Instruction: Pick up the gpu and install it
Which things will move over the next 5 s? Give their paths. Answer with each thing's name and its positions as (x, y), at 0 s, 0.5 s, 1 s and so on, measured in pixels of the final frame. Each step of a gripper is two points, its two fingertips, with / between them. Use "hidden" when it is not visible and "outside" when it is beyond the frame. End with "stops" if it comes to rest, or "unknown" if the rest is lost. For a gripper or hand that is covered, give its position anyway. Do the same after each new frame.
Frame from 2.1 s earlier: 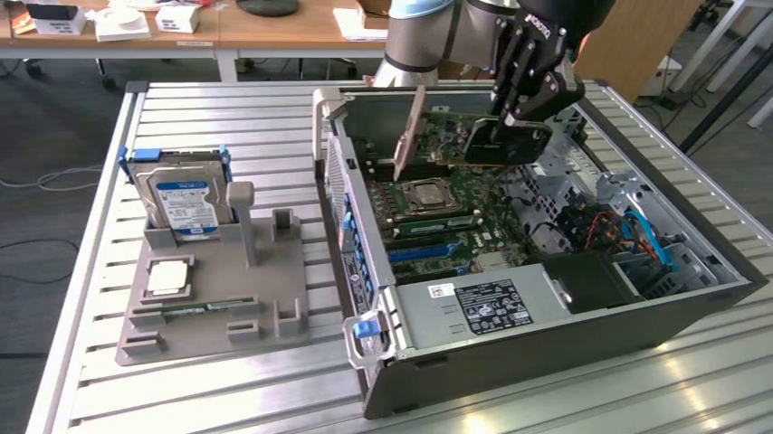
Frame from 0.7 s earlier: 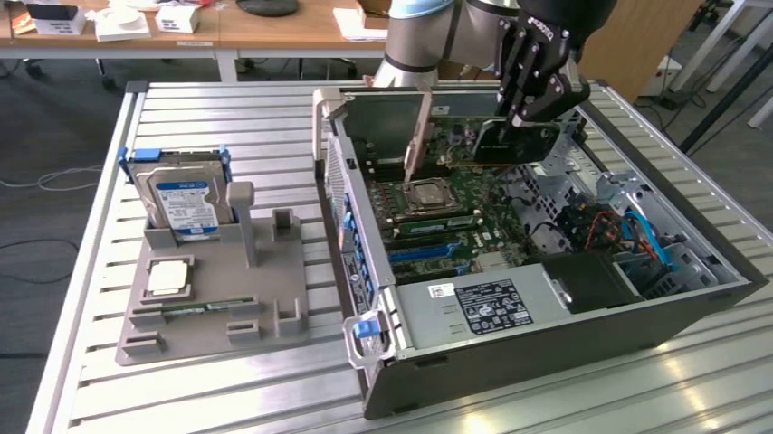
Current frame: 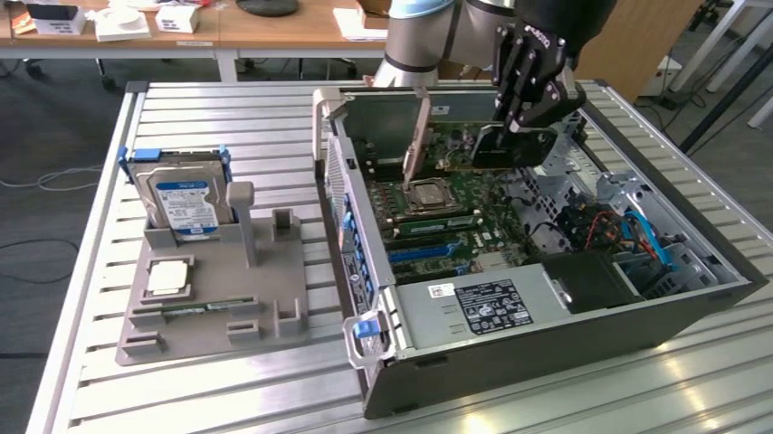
graphics card with metal bracket: (481, 146) (478, 150) (477, 154) (475, 157) (474, 160) (473, 163) (472, 165) (471, 167) (470, 170) (469, 173) (468, 178)
black two-finger gripper: (504, 143)/(500, 135) (501, 149)/(497, 140) (498, 153)/(495, 145) (497, 157)/(493, 148) (496, 160)/(492, 152) (495, 163)/(491, 155) (494, 166)/(490, 157) (493, 168)/(489, 160) (492, 171)/(488, 162) (491, 175)/(487, 166) (488, 180)/(485, 171)

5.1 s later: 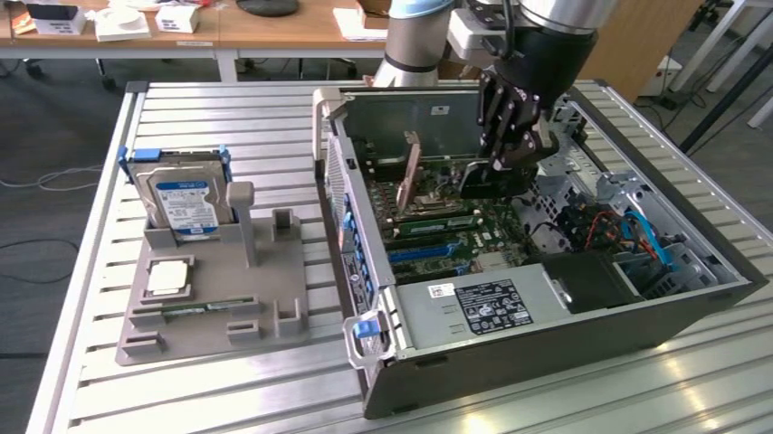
graphics card with metal bracket: (467, 178) (466, 182) (464, 186) (462, 191) (462, 194) (461, 197) (460, 199) stops
black two-finger gripper: (488, 181)/(484, 172) (486, 184)/(483, 176) (484, 188)/(481, 180) (483, 192)/(479, 184) (481, 195)/(477, 186) (480, 198)/(476, 190) (479, 200)/(476, 192) stops

